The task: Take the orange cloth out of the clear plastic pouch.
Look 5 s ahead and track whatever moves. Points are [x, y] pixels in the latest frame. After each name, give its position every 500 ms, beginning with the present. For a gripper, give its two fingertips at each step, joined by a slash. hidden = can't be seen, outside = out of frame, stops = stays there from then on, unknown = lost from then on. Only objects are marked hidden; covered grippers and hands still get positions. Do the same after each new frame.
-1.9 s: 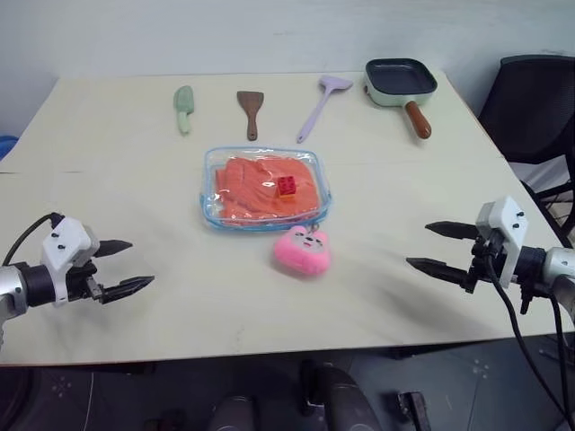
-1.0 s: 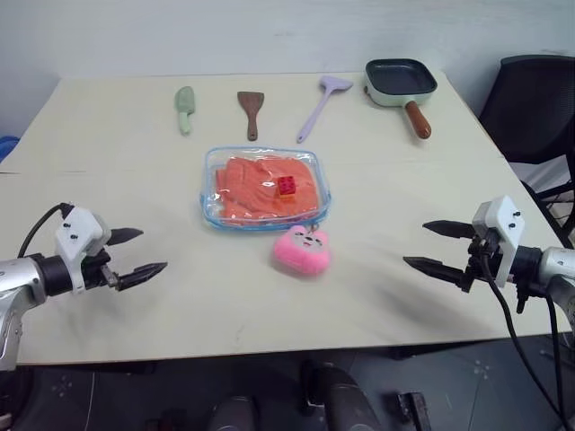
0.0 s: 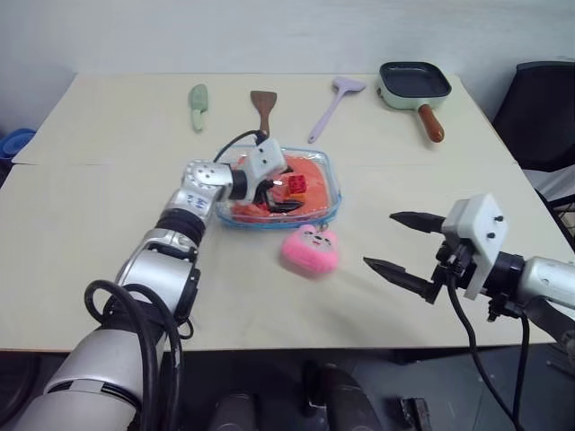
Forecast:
red and yellow toy block: [297, 187] [314, 195] [299, 188] [119, 230] [99, 248] [78, 266] hidden hidden hidden hidden [63, 275]
clear plastic pouch with blue trim: [277, 188] [277, 188] [272, 188] [267, 188] [270, 188] [273, 188] [267, 194] [263, 204] [261, 222] [263, 233] [264, 238]
orange cloth: [278, 189] [278, 189] [273, 189] [269, 189] [271, 189] [274, 189] [268, 194] [264, 204] [261, 221] [265, 233] [266, 238]
pink plush charm: [310, 250] [310, 250] [307, 250] [303, 250] [305, 250] [308, 250] [307, 256] [312, 266] [319, 288] [323, 304] [325, 311]
left gripper: [294, 171]/[305, 204] [308, 187]/[316, 207] [290, 182]/[297, 198] [109, 230]/[124, 242] [143, 216]/[160, 240] [178, 201]/[197, 237] [209, 208]/[218, 238] [216, 227]/[218, 242] [217, 250]/[215, 259] [218, 260]/[217, 284] [227, 263]/[226, 295]
right gripper: [389, 215]/[363, 259] [401, 212]/[368, 253] [382, 210]/[356, 255] [328, 220]/[319, 267] [326, 222]/[318, 268] [324, 224]/[317, 269] [333, 225]/[323, 269] [342, 227]/[331, 271] [352, 236]/[340, 279] [371, 270]/[353, 302] [357, 295]/[339, 314]

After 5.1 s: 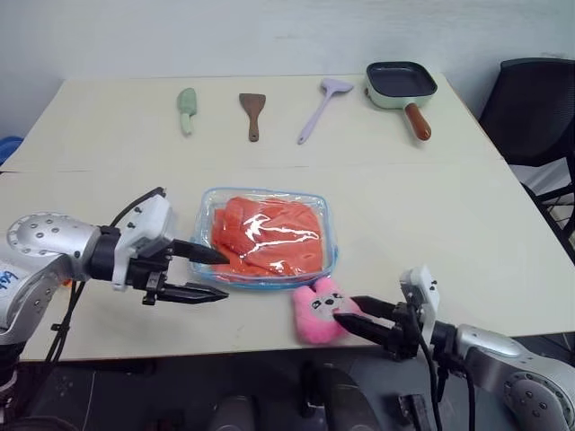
clear plastic pouch with blue trim: [264, 238] [262, 238] [262, 238] [267, 238] [268, 238] [267, 238] [265, 236] [270, 231] [283, 226] stops
orange cloth: [266, 238] [264, 238] [264, 238] [269, 237] [270, 237] [269, 237] [267, 237] [273, 233] [285, 228] stops
pink plush charm: [324, 312] [297, 316] [295, 318] [301, 318] [305, 315] [305, 315] [298, 313] [258, 297] [182, 267] [178, 259] [184, 260]
left gripper: [230, 262]/[229, 295] [246, 266]/[243, 300] [284, 300]/[273, 330] [290, 305]/[284, 321] [289, 304]/[286, 315] [289, 304]/[286, 315] [281, 301]/[278, 312] [237, 286]/[237, 296] [159, 263]/[159, 272] [148, 252]/[155, 265] [160, 239]/[173, 262]
right gripper: [350, 298]/[333, 315] [320, 308]/[310, 315] [315, 308]/[306, 316] [319, 309]/[310, 317] [338, 290]/[329, 311] [335, 247]/[333, 271] [329, 256]/[332, 267] [333, 261]/[337, 265] [344, 261]/[348, 266] [354, 248]/[354, 270] [360, 236]/[355, 284]

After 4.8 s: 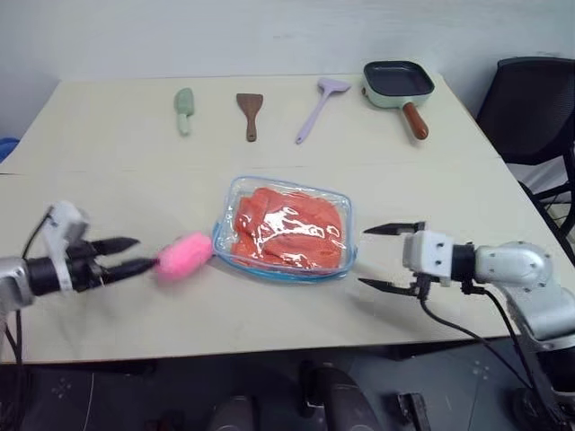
clear plastic pouch with blue trim: [286, 230] [285, 230] [285, 230] [288, 227] [287, 226] [287, 226] [287, 225] [297, 224] [308, 223] [314, 222] [312, 219]
orange cloth: [287, 230] [287, 230] [286, 230] [288, 228] [288, 227] [287, 227] [287, 226] [297, 224] [306, 222] [312, 220] [311, 218]
pink plush charm: [183, 256] [185, 267] [186, 278] [190, 277] [191, 275] [190, 276] [190, 276] [204, 272] [218, 269] [226, 267] [224, 268]
left gripper: [140, 242]/[159, 261] [190, 236]/[195, 264] [241, 231]/[230, 266] [243, 244]/[241, 253] [233, 242]/[229, 255] [229, 231]/[224, 251] [226, 244]/[224, 249] [244, 243]/[243, 248] [262, 241]/[262, 247] [273, 240]/[274, 246] [278, 240]/[278, 246]
right gripper: [363, 232]/[358, 279] [357, 242]/[350, 290] [350, 251]/[343, 302] [352, 248]/[345, 299] [354, 252]/[345, 302] [352, 256]/[344, 305] [353, 251]/[345, 302] [346, 248]/[335, 286] [339, 245]/[326, 270] [332, 244]/[319, 259] [327, 247]/[324, 254]

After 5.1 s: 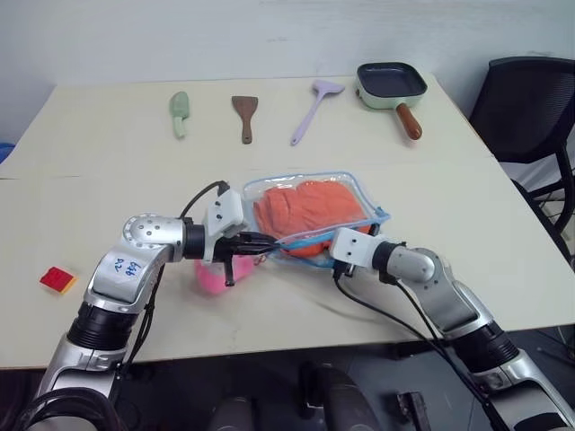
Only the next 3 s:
red and yellow toy block: [58, 279] [58, 279] [57, 282] [55, 285] [52, 288] [47, 292] [47, 292]
clear plastic pouch with blue trim: [312, 218] [327, 218] [328, 218] [319, 230] stops
orange cloth: [311, 217] [327, 239] [343, 308] [407, 253] [433, 224] [452, 215] [451, 224]
left gripper: [279, 240]/[279, 246] [274, 224]/[274, 230] [264, 210]/[264, 215] [266, 246]/[265, 252] [266, 261]/[266, 267] [262, 250]/[263, 260] [252, 233]/[258, 262]
right gripper: [326, 248]/[325, 253] [341, 271]/[341, 277] [374, 317]/[377, 322] [437, 261]/[438, 267] [454, 240]/[450, 261] [455, 243]/[443, 267] [470, 242]/[447, 262]

